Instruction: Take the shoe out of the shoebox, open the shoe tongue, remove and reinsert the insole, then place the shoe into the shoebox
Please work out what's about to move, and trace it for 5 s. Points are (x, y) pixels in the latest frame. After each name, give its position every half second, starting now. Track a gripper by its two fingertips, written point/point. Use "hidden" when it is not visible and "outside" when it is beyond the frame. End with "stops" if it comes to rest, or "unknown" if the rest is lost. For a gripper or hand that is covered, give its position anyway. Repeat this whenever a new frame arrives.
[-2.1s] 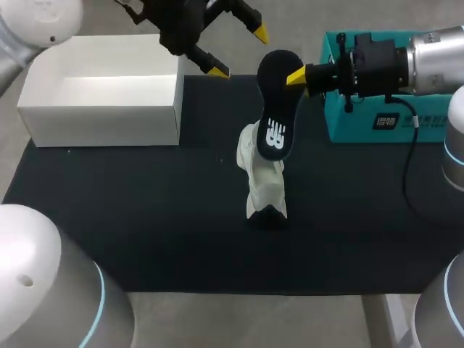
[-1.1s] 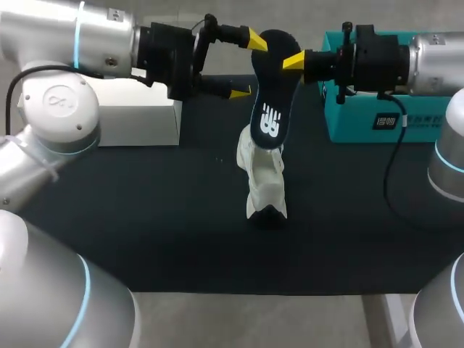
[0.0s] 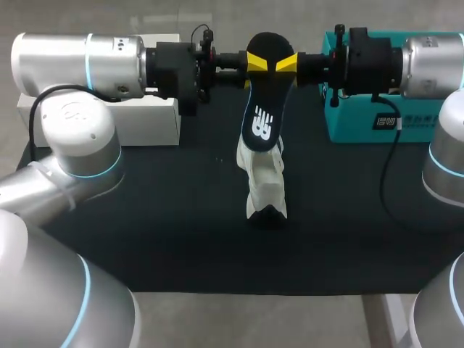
black insole with white logo: (268, 89) (271, 91) (268, 107) (261, 115) (254, 122) (252, 126) (251, 129) (251, 131) (251, 132) (251, 133) (247, 152)
left gripper: (268, 70)/(259, 81) (270, 76)/(265, 80) (265, 91)/(261, 96) (258, 98)/(254, 103) (251, 105)/(246, 110) (248, 109)/(244, 114) (247, 111)/(243, 117) (246, 113)/(242, 119) (246, 113)/(242, 119) (246, 114)/(242, 120) (243, 135)/(238, 141)
right gripper: (276, 70)/(280, 75) (278, 70)/(282, 75) (297, 72)/(303, 107) (316, 80)/(333, 115) (335, 88)/(363, 122) (357, 97)/(387, 131) (381, 106)/(409, 140) (395, 111)/(422, 145) stops

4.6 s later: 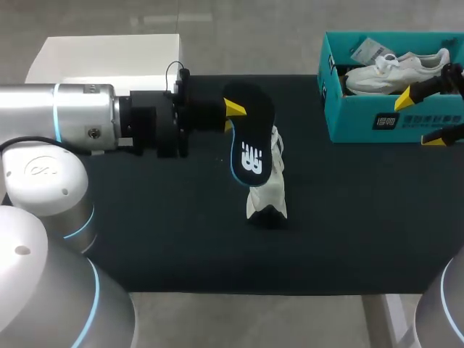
black insole with white logo: (251, 133) (246, 157) (242, 181) (248, 191) (248, 191) (248, 191) (249, 190) (249, 190) (252, 188) (260, 184) (262, 180)
left gripper: (246, 114)/(242, 120) (242, 141)/(237, 146) (237, 167)/(232, 172) (243, 178)/(238, 183) (243, 178)/(238, 183) (243, 178)/(238, 183) (244, 178)/(240, 182) (246, 178)/(241, 182) (249, 177)/(245, 181) (256, 175)/(252, 179) (259, 171)/(255, 175)

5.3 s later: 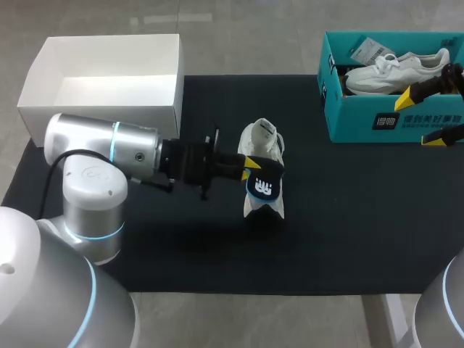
black insole with white logo: (265, 178) (266, 177) (272, 181) (277, 186) (284, 180) (286, 180) (286, 172) (284, 170) (283, 169) (280, 170) (276, 172)
left gripper: (261, 168)/(257, 172) (262, 169)/(258, 173) (268, 173)/(264, 176) (274, 176)/(270, 180) (280, 170)/(276, 175) (282, 170)/(278, 175) (281, 163)/(277, 167) (280, 162)/(276, 166) (279, 160)/(275, 164) (276, 161)/(272, 165) (272, 163)/(268, 167)

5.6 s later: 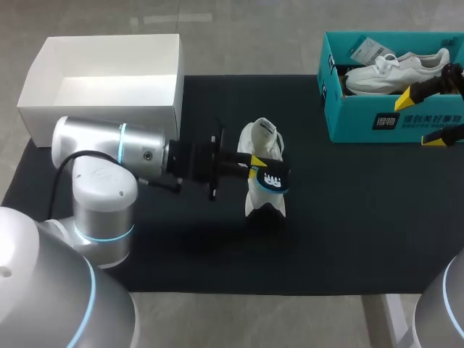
black insole with white logo: (271, 175) (272, 178) (273, 175) (279, 165) (278, 166) (278, 168) (277, 170) (273, 170) (269, 169) stops

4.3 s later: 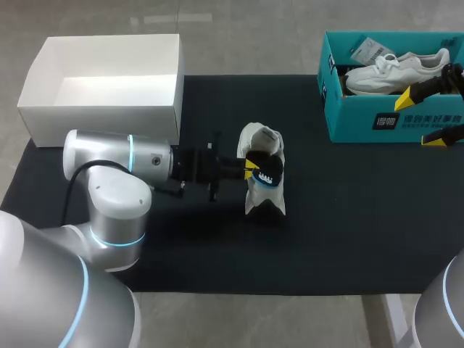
left gripper: (260, 168)/(257, 172) (264, 158)/(256, 178) (264, 167)/(261, 173) (262, 165)/(260, 170) (263, 167)/(262, 171) (260, 154)/(253, 181) (261, 162)/(254, 178) (261, 168)/(257, 173) (261, 169)/(258, 174) (262, 167)/(259, 173) (265, 161)/(262, 175)

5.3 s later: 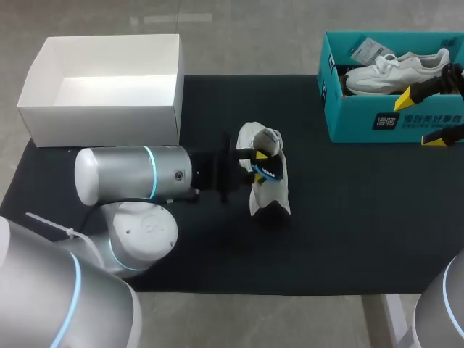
left gripper: (268, 157)/(263, 177) (264, 169)/(261, 174) (263, 169)/(260, 176) (268, 159)/(263, 181) (267, 165)/(264, 177) (267, 168)/(264, 175) (268, 162)/(265, 178) (264, 170)/(262, 176) stops

